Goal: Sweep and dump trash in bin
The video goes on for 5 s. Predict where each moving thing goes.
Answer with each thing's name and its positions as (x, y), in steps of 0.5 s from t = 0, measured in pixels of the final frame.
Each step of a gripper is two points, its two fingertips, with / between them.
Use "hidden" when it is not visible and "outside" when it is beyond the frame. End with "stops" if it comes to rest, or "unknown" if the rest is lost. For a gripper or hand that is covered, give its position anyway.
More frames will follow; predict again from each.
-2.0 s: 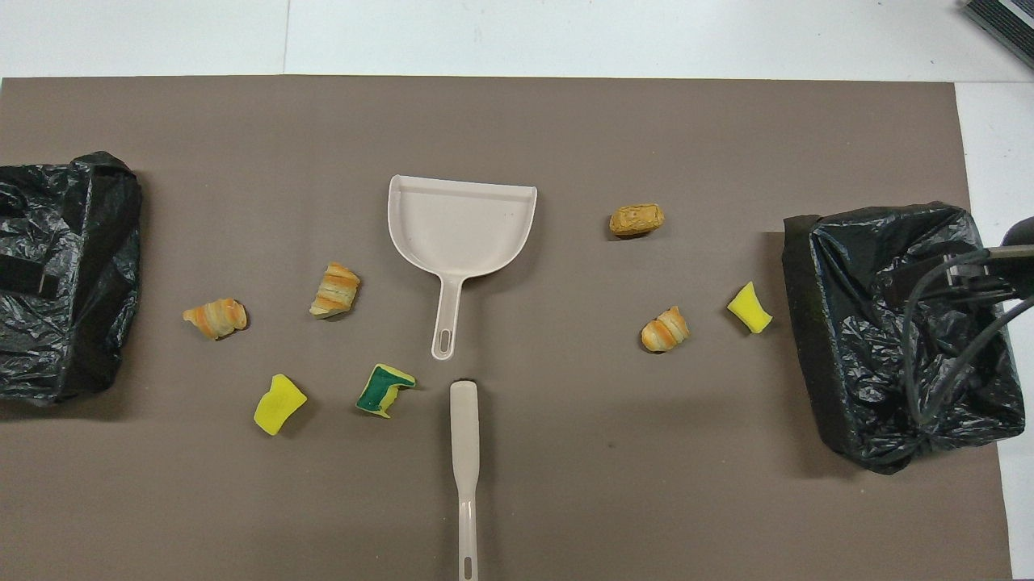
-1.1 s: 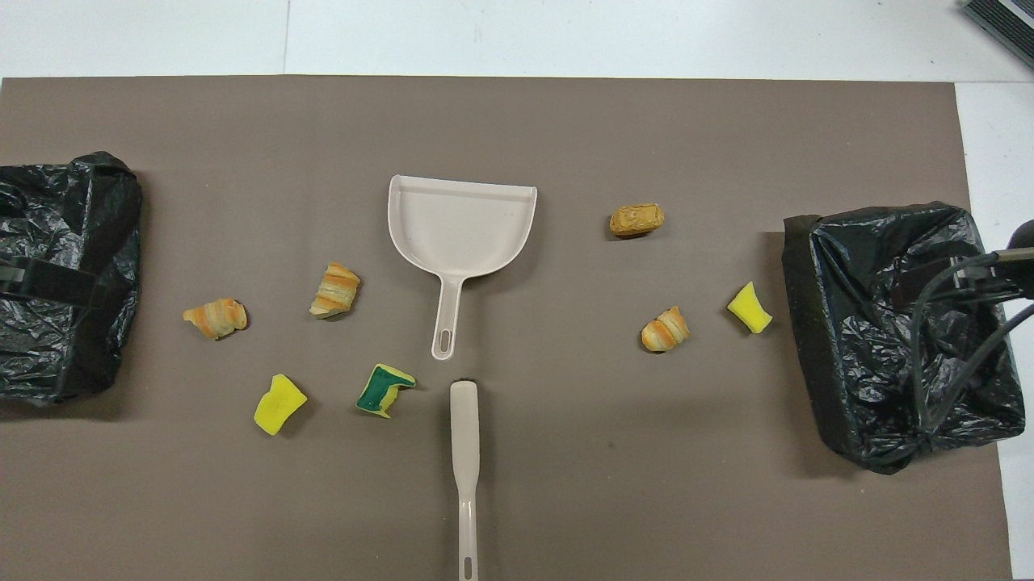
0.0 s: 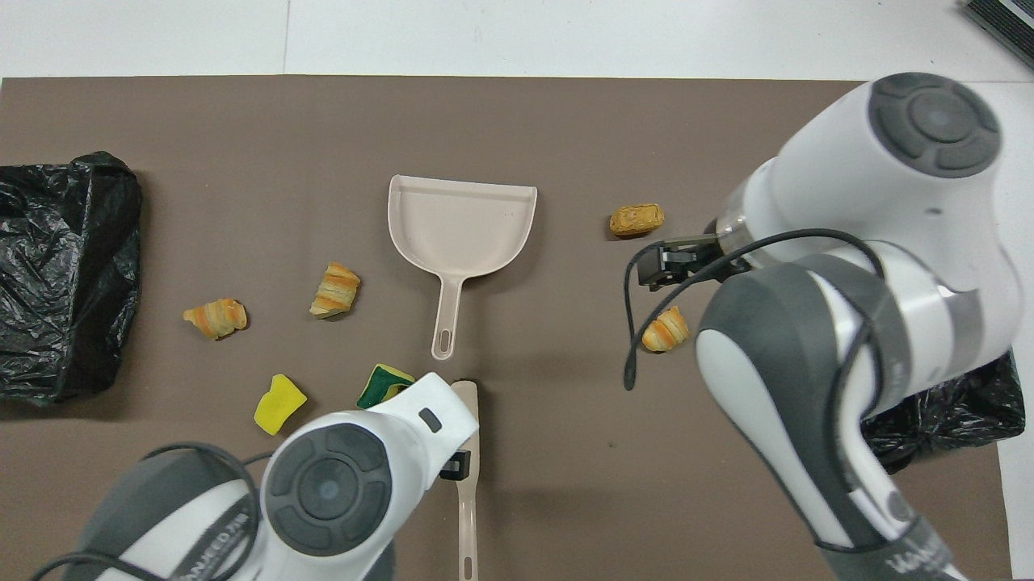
beige dustpan: (460, 237) (460, 237) (460, 237) (460, 237) (460, 237) (475, 236) (484, 195) (510, 157) (488, 197) (520, 245) (520, 292)
beige hand brush: (465, 473) (465, 473) hidden hidden hidden hidden (451, 479) (450, 474) (443, 465) (394, 427) (350, 396)
robot's left gripper: (440, 455)/(366, 449) (469, 466)/(401, 463) (484, 487)/(422, 480) (472, 491)/(436, 486) (460, 491)/(443, 488) (461, 491)/(435, 488) (460, 496)/(428, 490) (455, 515)/(423, 505) (442, 503)/(426, 498) (399, 456)/(382, 455) (354, 425)/(337, 425)
robot's right gripper: (729, 279)/(654, 281) (588, 302)/(521, 292) (510, 314)/(450, 296) (484, 319)/(430, 301) (469, 333)/(429, 321) (461, 323)/(440, 318) (471, 274)/(450, 265) (520, 245)/(497, 242) (555, 273)/(535, 283) (614, 283)/(600, 300) (620, 307)/(614, 328)

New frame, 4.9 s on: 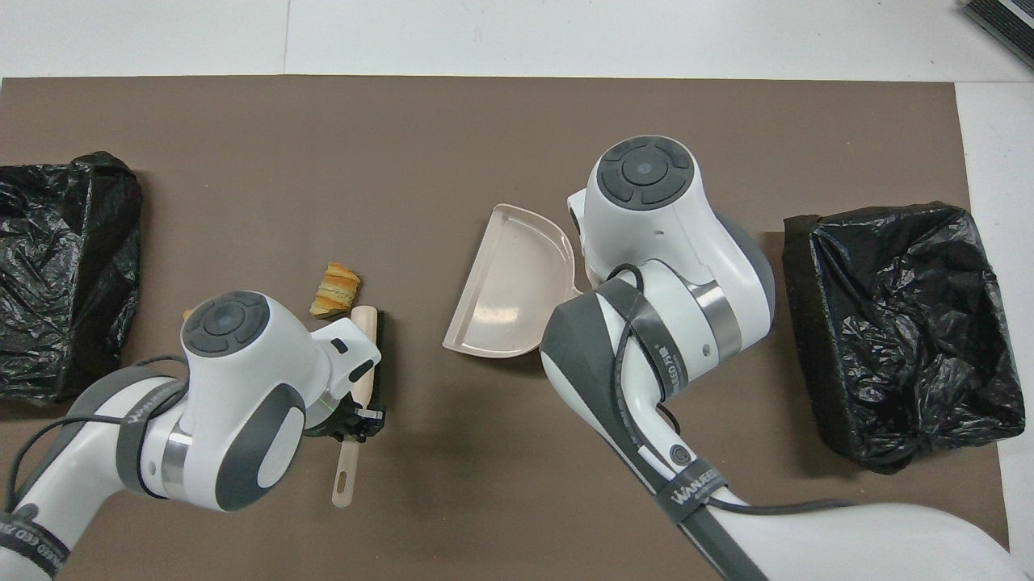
beige dustpan: (522, 289) (507, 312) (492, 334) (487, 354) stops
beige hand brush: (357, 400) (307, 372) (215, 342) (149, 349) (211, 365) (293, 382) (372, 400) (318, 454) (301, 453) (369, 390) (412, 403)
striped croissant piece: (215, 318) hidden (215, 318) (215, 318) (267, 316) (327, 314) (386, 312) (386, 313) (386, 313) (389, 307) (415, 303)
striped croissant piece: (334, 290) (311, 276) (304, 274) (304, 274) (308, 272) (313, 270) stops
yellow sponge piece: hidden (276, 403) (276, 403) (276, 403) hidden hidden hidden (346, 424) (350, 421) (406, 376) (457, 390)
green and yellow sponge piece: hidden (297, 370) (284, 365) (283, 365) (321, 366) (365, 368) (409, 370) (404, 387) (407, 386) (446, 373) (491, 376)
robot's left gripper: (361, 431)/(345, 430) (313, 405)/(297, 405) (214, 381)/(195, 382) (147, 387)/(127, 388) (192, 412)/(174, 413) (314, 429)/(296, 431) (389, 429)/(372, 433) (329, 479)/(311, 485) (329, 475)/(314, 484) (395, 412)/(379, 418) (420, 435)/(403, 435)
robot's right gripper: (623, 303)/(615, 324) (610, 308)/(607, 330) (589, 320)/(589, 342) (582, 336)/(582, 359) stops

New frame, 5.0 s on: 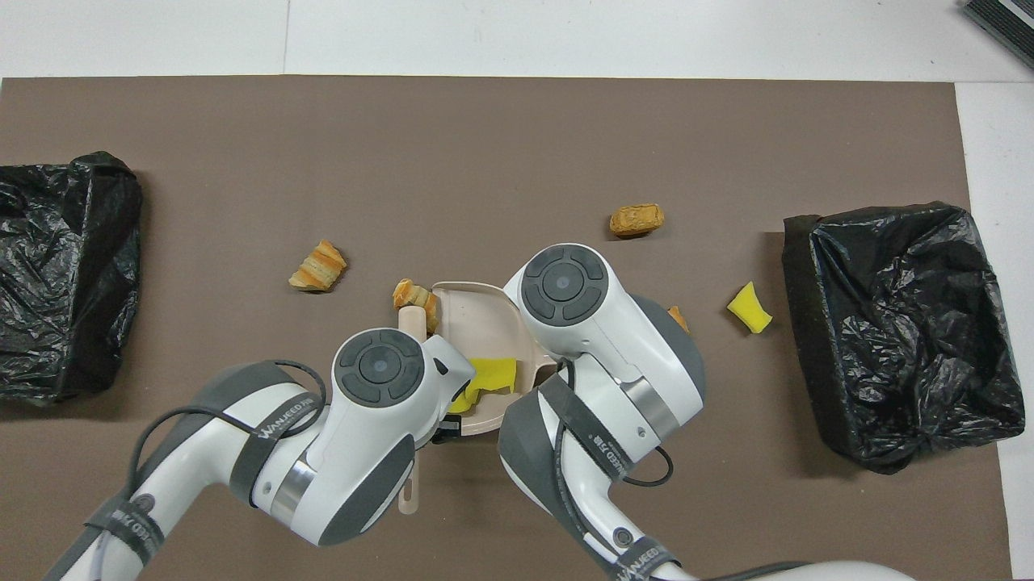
beige dustpan: (489, 358) (489, 358) (494, 360) (496, 360) (495, 359) (489, 347) (492, 334) (537, 310) (641, 296) (759, 300) (876, 310)
beige hand brush: (412, 403) (327, 339) (248, 284) (276, 294) (373, 356) (404, 388) (400, 423) (429, 494) (455, 534) (462, 538) (469, 537)
striped croissant piece: (415, 303) (411, 303) (410, 303) (418, 310) (460, 346) (484, 348) (499, 339) (545, 315) (650, 299) (766, 302) (879, 312)
striped croissant piece: (318, 268) (318, 268) (318, 268) (334, 278) (427, 332) (455, 339) (472, 337) (518, 319) (620, 306) (731, 310) (840, 320)
yellow sponge piece: (457, 391) (450, 387) (453, 387) (457, 389) (464, 405) (469, 395) (476, 381) (524, 357) (634, 344) (752, 349) (866, 359)
green and yellow sponge piece: (491, 376) (491, 376) (496, 378) (498, 378) (502, 382) (512, 375) (521, 363) (571, 338) (682, 321) (802, 324) (918, 333)
robot's left gripper: (419, 435)/(402, 435) (325, 378)/(307, 375) (231, 322)/(215, 316) (258, 327)/(244, 320) (368, 405)/(355, 396) (430, 438)/(413, 432) (393, 443)/(374, 442) (428, 540)/(409, 539) outside outside (496, 560)/(432, 554)
robot's right gripper: (588, 341)/(588, 363) (589, 342)/(589, 364) (596, 349)/(594, 371) (598, 349)/(597, 371) (599, 349)/(597, 371) (592, 343)/(590, 364) (585, 324)/(585, 345) (634, 288)/(635, 310) (751, 258)/(755, 281) (903, 253)/(912, 277) outside

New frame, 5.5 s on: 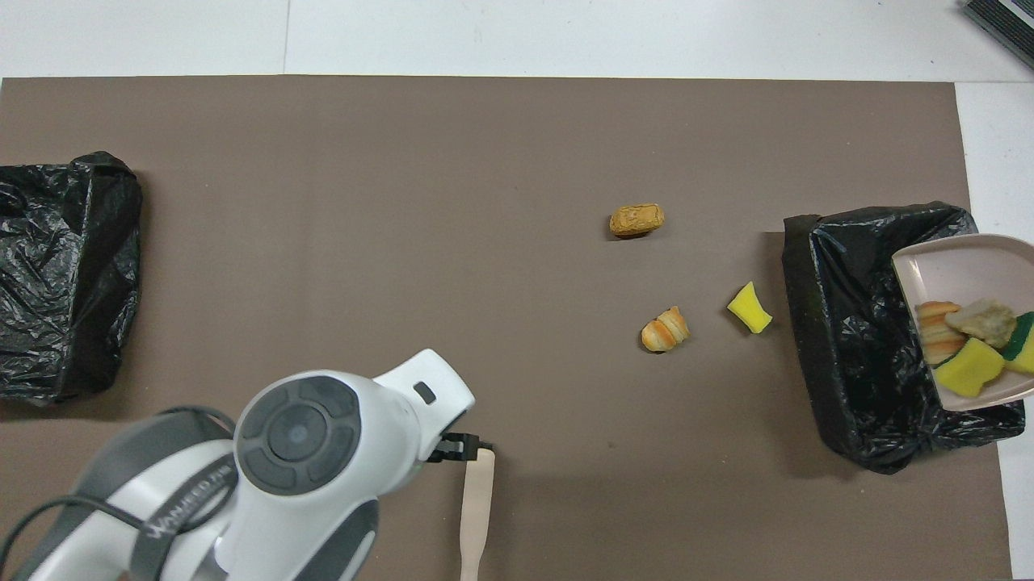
beige dustpan: (982, 320) (1006, 334) (942, 316) (811, 285) (668, 257) (527, 232) (451, 247) stops
striped croissant piece: (982, 321) (887, 330) hidden hidden hidden (855, 332) stops
yellow sponge piece: (969, 368) (896, 375) hidden hidden hidden (871, 378) stops
green and yellow sponge piece: (1023, 342) (928, 334) hidden hidden hidden (895, 331) stops
robot's left gripper: (451, 443)/(378, 439) (299, 311)/(219, 310) (106, 283)/(12, 277) (92, 292)/outside (94, 293)/outside (93, 293)/outside (93, 293)/outside (93, 293)/outside (93, 298)/outside (277, 276)/(194, 272) (420, 284)/(355, 283)
robot's right gripper: outside outside outside (934, 295)/(922, 321) (724, 310)/(704, 326) (569, 304)/(548, 311) (465, 335)/(444, 337) (483, 329)/(432, 331) (506, 376)/(440, 374) (509, 486)/(443, 485) (502, 561)/(439, 558)

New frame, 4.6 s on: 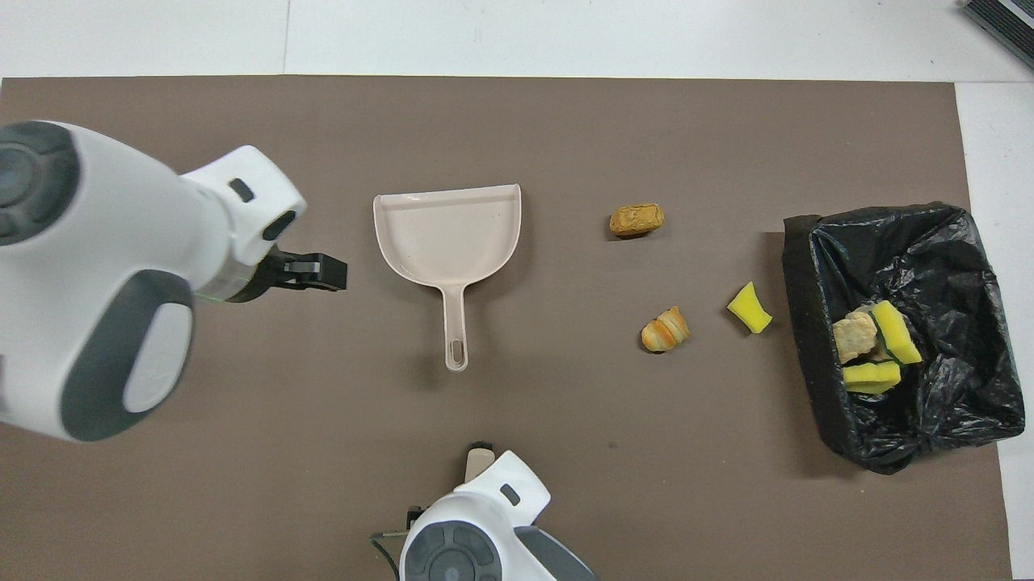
beige dustpan: (449, 245) (449, 245) (449, 245) (445, 238) (424, 259) (422, 272) (436, 280) (448, 306) (450, 317) (448, 329) (445, 342)
beige hand brush: (475, 536) (475, 536) (475, 536) (475, 536) (478, 525) (547, 449) (668, 361) (767, 328) (762, 337) (713, 327) (713, 297)
striped croissant piece: (664, 331) (664, 331) (664, 331) (664, 331) (664, 331) (664, 331) (664, 331) (664, 331) (659, 335) (636, 353) (630, 358)
small yellow sponge wedge: (748, 308) (748, 308) (748, 308) (748, 308) (748, 308) (748, 308) (748, 308) (748, 308) (732, 309) (660, 312) (641, 313)
robot's left gripper: (334, 280)/(258, 276) (447, 292)/(384, 292) (482, 302)/(430, 303) (454, 297)/(435, 297) (383, 316)/(365, 305) (357, 318)/(345, 300) (369, 318)/(358, 300) (381, 343)/(373, 324) (378, 348)/(371, 329) (374, 361)/(368, 341) (372, 374)/(366, 354)
robot's right gripper: (509, 512)/(443, 511) (502, 568)/(441, 566) (488, 576)/(458, 575) (482, 578)/(465, 577) (481, 569)/(465, 569) (550, 479)/(533, 478) (681, 381)/(663, 381) (791, 347)/(773, 350) (776, 363)/(760, 366) (704, 357)/(686, 362) (751, 320)/(734, 325)

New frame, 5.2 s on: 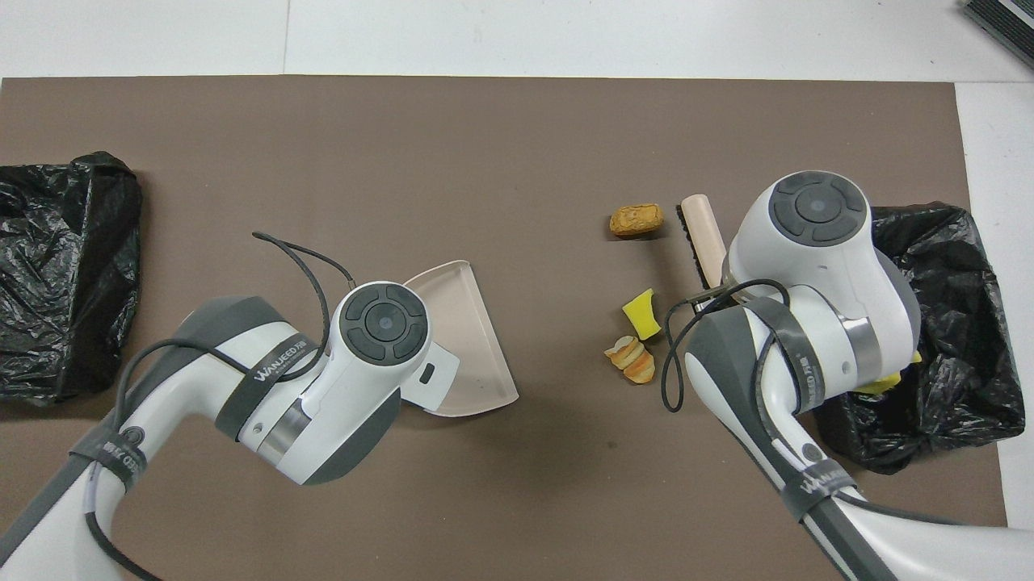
beige dustpan: (444, 345) (444, 347) (444, 347) (445, 345) (446, 337) (443, 328) stops
beige hand brush: (719, 286) (683, 241) (633, 280) (673, 290) (710, 328) (674, 362) (589, 354) (495, 359) (509, 358) (589, 348) (611, 355)
golden-brown bread roll: (637, 220) (630, 213) (546, 264) (527, 274) (527, 274) (527, 274) (516, 265) (500, 252) (507, 261) stops
striped croissant piece: (630, 358) (630, 358) hidden (630, 358) (630, 358) (619, 356) (598, 352) hidden hidden (533, 374) (535, 373)
small yellow sponge wedge: (641, 313) (641, 313) hidden hidden (641, 313) (630, 308) (570, 297) (470, 296) (424, 298) stops
robot's left gripper: (372, 376)/(365, 356) (370, 379)/(364, 359) (370, 379)/(364, 359) (370, 378)/(364, 358) (376, 370)/(370, 350) (366, 354)/(361, 334) (365, 348)/(361, 328) (365, 346)/(361, 326) (366, 345)/(362, 325) (366, 346)/(362, 326) (359, 357)/(355, 337)
robot's right gripper: (740, 306)/(723, 311) (699, 257)/(685, 266) (625, 306)/(613, 317) (710, 298)/(695, 306) (734, 354)/(718, 357) (682, 393)/(666, 393) (607, 371)/(591, 369) (493, 386)/(477, 386) (518, 392)/(501, 395) (620, 355)/(603, 359) (620, 434)/(603, 437)

